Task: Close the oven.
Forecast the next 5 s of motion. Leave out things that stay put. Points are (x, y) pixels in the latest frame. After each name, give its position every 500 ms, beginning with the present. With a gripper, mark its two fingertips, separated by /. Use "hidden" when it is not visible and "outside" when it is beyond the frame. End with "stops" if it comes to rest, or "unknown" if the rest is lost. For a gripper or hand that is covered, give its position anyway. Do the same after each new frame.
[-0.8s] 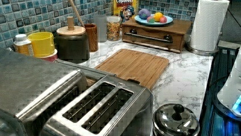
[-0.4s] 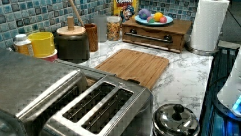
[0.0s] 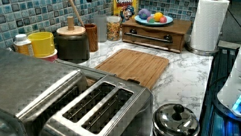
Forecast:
toaster oven door with metal handle: (73, 81) (73, 81) (73, 81) (73, 81) (73, 81) (73, 81) (73, 81) (73, 81) (72, 80) (70, 77) (65, 74)
black robot gripper: outside (97, 26)/(99, 25) (95, 40)/(98, 38) (94, 51)/(97, 48) (94, 61)/(97, 58) (93, 70)/(95, 67) (92, 71)/(95, 69) (92, 71)/(95, 69) (90, 68)/(93, 66) (86, 61)/(88, 59) (72, 55)/(75, 53)

